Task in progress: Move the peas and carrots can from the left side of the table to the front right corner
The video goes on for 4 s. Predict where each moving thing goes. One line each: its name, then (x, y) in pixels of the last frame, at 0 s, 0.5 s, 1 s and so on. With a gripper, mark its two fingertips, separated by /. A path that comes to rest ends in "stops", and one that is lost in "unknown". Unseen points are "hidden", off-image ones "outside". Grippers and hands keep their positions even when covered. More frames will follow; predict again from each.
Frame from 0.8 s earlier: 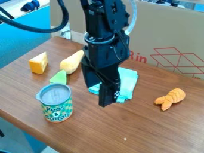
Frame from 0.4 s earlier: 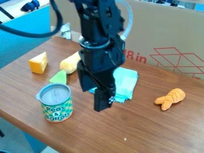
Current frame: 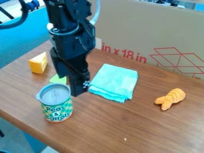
peas and carrots can: (56, 103) (56, 103) (56, 103) (56, 103) (56, 103) (86, 128) (128, 152) (146, 152) (157, 152)
black robot gripper: (65, 76)/(79, 94) (51, 79)/(65, 94) (42, 81)/(57, 94) (45, 86)/(58, 97) (46, 89)/(60, 99) (76, 111)/(91, 124) (122, 142)/(145, 152) (139, 140)/(163, 152) (149, 138)/(174, 152)

